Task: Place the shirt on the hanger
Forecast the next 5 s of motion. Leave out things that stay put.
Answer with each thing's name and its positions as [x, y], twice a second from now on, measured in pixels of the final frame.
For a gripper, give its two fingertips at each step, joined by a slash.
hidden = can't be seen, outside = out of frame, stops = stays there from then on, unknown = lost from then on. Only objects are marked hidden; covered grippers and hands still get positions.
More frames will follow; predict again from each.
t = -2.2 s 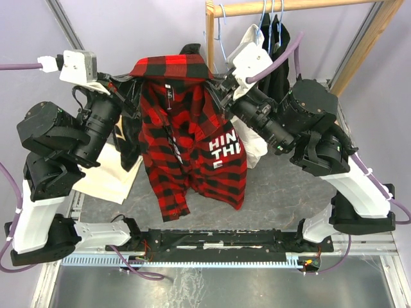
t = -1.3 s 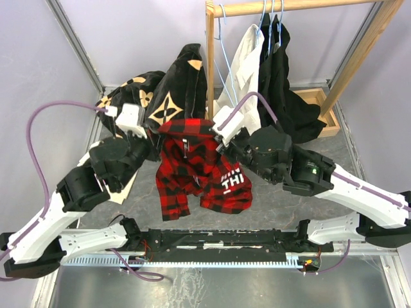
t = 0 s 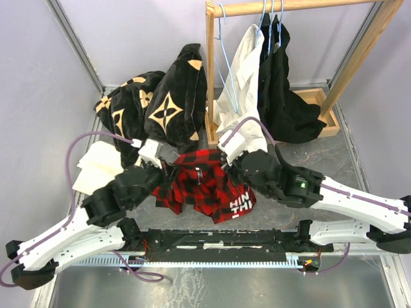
light blue wire hanger: [225, 64] [225, 64] [224, 64] [225, 63] [224, 59] [223, 56] [222, 51] [222, 47] [224, 51] stops
robot's left gripper: [179, 165]/[179, 165] [180, 175]/[191, 176] [175, 163]/[194, 164] [174, 162]/[193, 163] [170, 162]/[189, 162] [166, 162]/[184, 163] [166, 163]/[184, 164] [166, 163]/[184, 164] [165, 165]/[183, 165] stops
robot's right gripper: [223, 160]/[223, 160] [229, 169]/[243, 162] [250, 165]/[272, 155] [233, 109]/[258, 103] [228, 90]/[245, 87] [231, 98]/[232, 98] [237, 92]/[237, 92] [233, 81]/[233, 81] [239, 95]/[239, 95] [242, 95]/[242, 95] [240, 75]/[240, 75]

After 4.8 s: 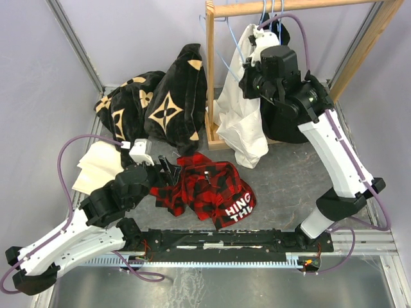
light blue wire hanger: [227, 45] [226, 53] [229, 84] [231, 116] [228, 152] [217, 172] [207, 183] [199, 181] [193, 175] [184, 163] [163, 160]
robot's left gripper: [163, 165]/[181, 166] [161, 166]/[178, 166] [160, 166]/[178, 166] [156, 154]/[179, 159] [158, 141]/[179, 156] [166, 145]/[181, 169] [181, 158]/[189, 186] [207, 168]/[209, 175] [198, 167]/[198, 167] [190, 155]/[190, 155] [169, 152]/[169, 152]
robot's right gripper: [243, 83]/[243, 83] [238, 83]/[238, 83] [243, 96]/[243, 96] [266, 146]/[266, 146] [274, 181]/[274, 181] [269, 200]/[269, 200] [264, 205]/[264, 205] [257, 201]/[257, 201] [257, 188]/[264, 171] [265, 149]/[286, 142] [242, 146]/[261, 143]

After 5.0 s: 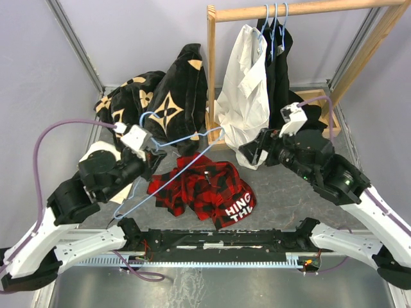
light blue wire hanger: [164, 160] [150, 156] [150, 151] [149, 149] [149, 151] [160, 145] [169, 152] [177, 163] [186, 163] [195, 162] [197, 166]
robot's left gripper: [167, 152]/[167, 152] [148, 147]/[148, 147] [150, 143]/[150, 143] [148, 141]/[148, 141] [152, 143]/[157, 145] [147, 148]/[166, 160] [125, 155]/[144, 171] [131, 158]/[151, 179] [135, 160]/[153, 187] [147, 154]/[158, 177] [155, 156]/[157, 163]
robot's right gripper: [240, 147]/[259, 144] [193, 150]/[212, 149] [169, 145]/[185, 148] [164, 148]/[167, 148] [165, 148]/[165, 148] [175, 141]/[175, 141] [188, 145]/[188, 145] [195, 157]/[195, 157] [207, 154]/[207, 154] [217, 147]/[217, 147] [216, 151]/[216, 151]

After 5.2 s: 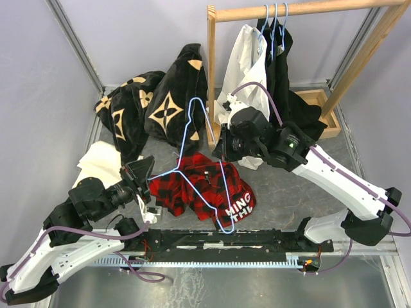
light blue wire hanger: [196, 168] [198, 173] [202, 183] [205, 183] [209, 182] [210, 180] [209, 179] [214, 168] [225, 157] [232, 157] [233, 160]
robot's left gripper: [155, 157]/[155, 159] [155, 161]/[155, 161] [161, 168]/[161, 168] [167, 171]/[167, 171] [168, 171]/[168, 171] [168, 169]/[168, 169] [168, 160]/[167, 174] [156, 141]/[169, 172] [158, 141]/[178, 163] [171, 158]/[192, 171] [166, 156]/[189, 165]
robot's right gripper: [214, 153]/[214, 153] [208, 154]/[222, 151] [223, 152]/[239, 143] [202, 180]/[214, 163] [191, 195]/[199, 178] [203, 191]/[209, 181] [208, 185]/[208, 185] [212, 172]/[212, 172] [222, 158]/[222, 158] [230, 158]/[230, 158] [232, 160]/[232, 160]

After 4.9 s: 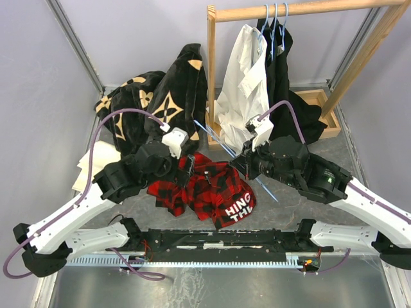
light blue wire hanger: [234, 158] [231, 164] [225, 170] [210, 177] [200, 177] [200, 173] [203, 173] [202, 174] [201, 176] [209, 172] [241, 160]
robot's left gripper: [171, 160]/[193, 171] [156, 144]/[179, 148] [171, 144]/[185, 165] [183, 155]/[189, 173] [188, 169]/[188, 169] [188, 168]/[188, 168] [190, 169]/[190, 169] [189, 170]/[189, 170] [188, 171]/[188, 171] [183, 156]/[189, 171] [173, 159]/[186, 166]
robot's right gripper: [231, 160]/[231, 160] [232, 161]/[232, 161] [222, 174]/[222, 174] [211, 180]/[211, 180] [211, 174]/[212, 173] [217, 178]/[222, 165] [219, 183]/[222, 168] [213, 180]/[217, 170] [207, 181]/[209, 176] [216, 171]/[216, 171] [249, 159]/[249, 159]

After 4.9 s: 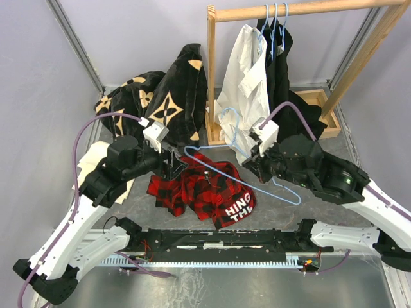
red and black plaid shirt: [205, 191] [205, 191] [205, 191] [205, 191] [205, 190] [205, 189] [205, 187] [202, 176] [200, 177] stops
light blue wire hanger: [238, 161] [252, 157] [258, 157] [259, 159] [262, 163] [254, 175] [236, 174] [224, 166] [216, 164] [210, 160] [207, 155]
robot's left gripper: [174, 155]/[188, 164] [165, 169]/[179, 171] [178, 189]/[193, 191] [180, 185]/[187, 185] [185, 181]/[185, 181] [188, 175]/[188, 175] [196, 171]/[196, 171] [204, 142]/[204, 142] [203, 150]/[203, 150] [202, 157]/[202, 157] [200, 156]/[203, 158]
robot's right gripper: [244, 162]/[244, 162] [256, 160]/[256, 160] [262, 160]/[262, 160] [263, 162]/[263, 162] [265, 165]/[265, 165] [260, 176]/[260, 176] [242, 175]/[242, 175] [226, 164]/[226, 164] [214, 168]/[214, 168] [216, 158]/[216, 158] [209, 153]/[209, 153]

